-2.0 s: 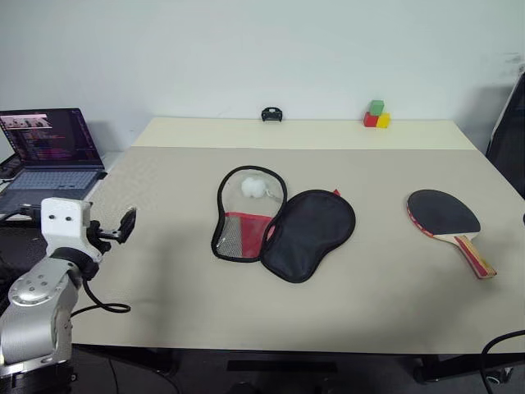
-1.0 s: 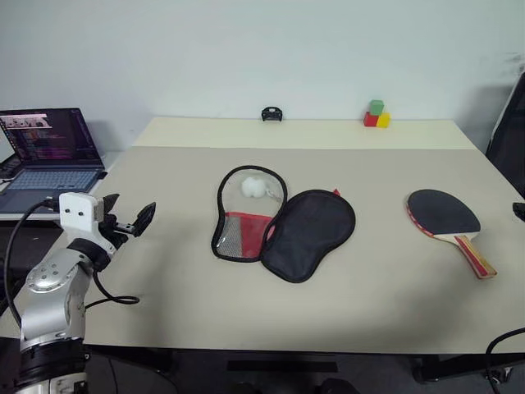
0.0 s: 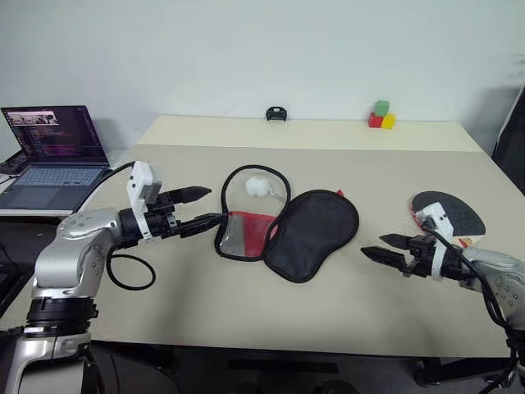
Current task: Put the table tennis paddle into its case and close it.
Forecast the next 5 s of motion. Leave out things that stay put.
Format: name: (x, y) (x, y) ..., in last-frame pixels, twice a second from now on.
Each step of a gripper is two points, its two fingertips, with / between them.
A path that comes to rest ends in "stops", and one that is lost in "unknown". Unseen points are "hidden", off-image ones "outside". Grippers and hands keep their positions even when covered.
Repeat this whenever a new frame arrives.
red and black paddle case: (281, 225) (281, 225) (283, 226) (290, 232) (299, 239) (306, 240) (311, 233) (314, 230) stops
white zipper charm: (254, 187) (254, 187) (256, 187) (259, 188) (263, 192) (265, 196) stops
left gripper: (212, 190)/(228, 216) (226, 197)/(238, 224) (228, 204)/(240, 232) (227, 212)/(238, 241) (230, 220)/(239, 250) (238, 225)/(246, 257) (244, 226)/(251, 258) (247, 227)/(253, 259) (248, 227)/(255, 258) (255, 220)/(263, 251) (267, 207)/(276, 239)
right gripper: (360, 250)/(379, 237) (327, 256)/(343, 251) (313, 260)/(321, 256) (321, 269)/(327, 266) (336, 275)/(341, 272) (355, 267)/(359, 263) (362, 255)/(367, 252) (368, 247)/(373, 244) (374, 240)/(381, 236) (392, 233)/(411, 227) (440, 228)/(470, 226)

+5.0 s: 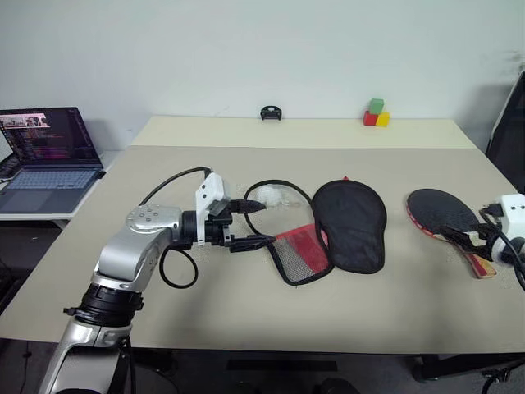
black table tennis paddle: (450, 223) (449, 223) (437, 217) (411, 204) (376, 200) (345, 208) (346, 213) (345, 215) (347, 216) (348, 216) (351, 217)
left gripper: (267, 207)/(276, 239) (271, 209)/(280, 241) (266, 209)/(276, 241) (254, 210)/(264, 241) (244, 210)/(255, 240) (244, 210)/(255, 240) (244, 212)/(256, 242) (244, 215)/(255, 244) (235, 218)/(249, 245) (226, 221)/(244, 241) (237, 220)/(254, 239)
right gripper: (440, 228)/(470, 226) (448, 243)/(476, 242) (438, 238)/(460, 237) (414, 228)/(433, 227) (379, 226)/(395, 223) (345, 231)/(361, 228) (345, 235)/(359, 231) (338, 232)/(361, 227) (324, 219)/(356, 208) (342, 209)/(369, 195) (350, 215)/(371, 195)

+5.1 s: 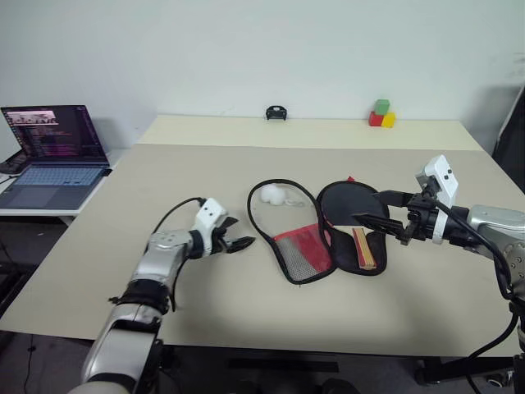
black table tennis paddle: (352, 217) (358, 216) (358, 216) (350, 214) (350, 214) (344, 214) (337, 213) (327, 219) (294, 241) (298, 259) (301, 267)
red and black paddle case: (317, 229) (351, 218) (358, 223) (350, 222) (350, 222) (344, 222) (337, 221) (327, 226) (295, 250) (298, 270) (301, 278)
white zipper charm: (273, 195) (276, 193) (276, 193) (272, 194) (272, 194) (266, 194) (261, 195) (260, 195) (259, 197) (262, 205) (262, 210)
left gripper: (239, 220)/(256, 238) (314, 185)/(330, 209) (348, 185)/(365, 210) (294, 192)/(305, 220) (276, 189)/(289, 217) (273, 185)/(287, 213) (262, 191)/(276, 218) (239, 230)/(247, 259) (236, 259)/(239, 294) (240, 276)/(240, 314) (240, 277)/(238, 318)
right gripper: (351, 216)/(372, 195) (363, 216)/(385, 193) (382, 223)/(406, 204) (386, 224)/(413, 217) (367, 231)/(391, 224) (356, 231)/(381, 223) (348, 232)/(359, 227) (337, 241)/(343, 237) (306, 263)/(311, 259) (307, 285)/(313, 281) (311, 292)/(317, 288)

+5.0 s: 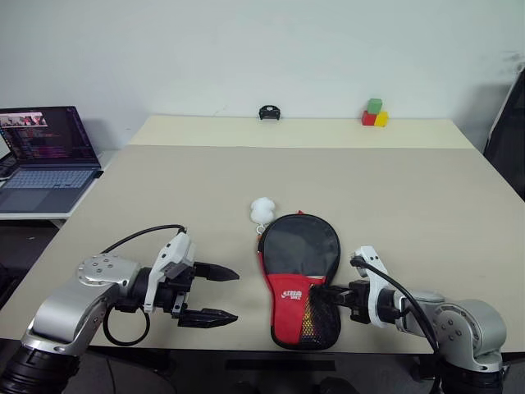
white zipper charm: (262, 210) (262, 212) (266, 213) (266, 213) (266, 213) (266, 213) (264, 213) (262, 213) (263, 213) (268, 211) (276, 207)
left gripper: (240, 277)/(238, 318) (240, 277)/(239, 318) (240, 278)/(239, 318) (239, 277)/(239, 316) (237, 264)/(241, 300) (221, 223)/(237, 246) (234, 211)/(252, 231) (247, 199)/(266, 215) (254, 203)/(274, 216) (260, 207)/(278, 219) (267, 204)/(282, 214)
right gripper: (311, 292)/(317, 288) (313, 295)/(318, 291) (304, 302)/(318, 290) (323, 304)/(344, 293) (339, 288)/(358, 269) (289, 254)/(306, 227) (286, 260)/(302, 233) (283, 266)/(298, 239) (281, 268)/(297, 241) (282, 267)/(300, 241) (287, 264)/(305, 240)

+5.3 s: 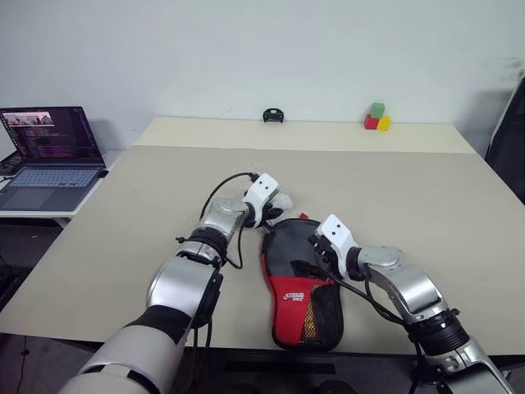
white zipper charm: (281, 204) (314, 196) (350, 194) (352, 212) (341, 217) (339, 218) (351, 218) stops
left gripper: (271, 202)/(284, 211) (305, 195)/(315, 203) (341, 193)/(350, 201) (344, 210)/(353, 224) (309, 200)/(325, 212) (262, 177)/(281, 185) (258, 193)/(272, 212) (284, 223)/(294, 250) (305, 241)/(314, 266) (308, 242)/(316, 268) (308, 244)/(317, 270)
right gripper: (290, 263)/(308, 239) (286, 266)/(302, 243) (282, 271)/(295, 248) (280, 272)/(292, 250) (278, 272)/(294, 248) (277, 273)/(296, 248) (296, 270)/(315, 248) (325, 259)/(343, 239) (349, 230)/(369, 214) (349, 200)/(371, 189) (336, 212)/(357, 205)

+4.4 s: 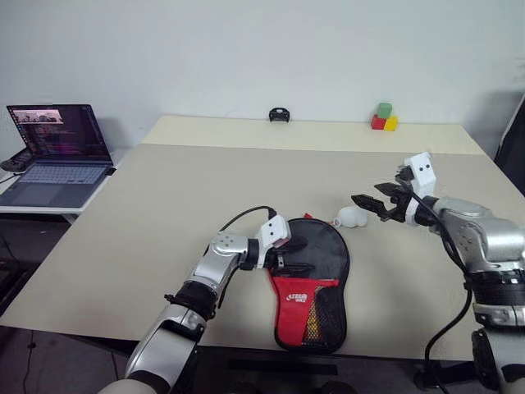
black table tennis paddle: (308, 272) (308, 272) (308, 272) (309, 273) (311, 275) (313, 278) (315, 280) (315, 280) (315, 280) (314, 279) (311, 276)
red and black paddle case: (308, 283) (308, 283) (308, 283) (309, 284) (311, 286) (313, 289) (315, 291) (315, 291) (315, 291) (314, 291) (311, 288)
white zipper charm: (351, 218) (351, 218) (352, 218) (357, 225) (381, 252) (391, 314) (381, 384) (358, 380) (336, 376) (331, 385) (333, 383)
left gripper: (308, 242)/(316, 268) (308, 243)/(316, 270) (310, 243)/(318, 270) (314, 244)/(321, 270) (316, 246)/(323, 272) (318, 248)/(325, 276) (320, 251)/(326, 279) (321, 251)/(327, 279) (321, 251)/(327, 279) (319, 250)/(325, 278) (277, 243)/(288, 266)
right gripper: (351, 197)/(374, 185) (339, 210)/(360, 201) (338, 215)/(355, 210) (346, 221)/(360, 218) (367, 248)/(380, 243) (376, 313)/(390, 305) (367, 392)/(381, 380) (352, 386)/(363, 367) (336, 380)/(345, 355) (350, 302)/(363, 283) (367, 243)/(380, 231)

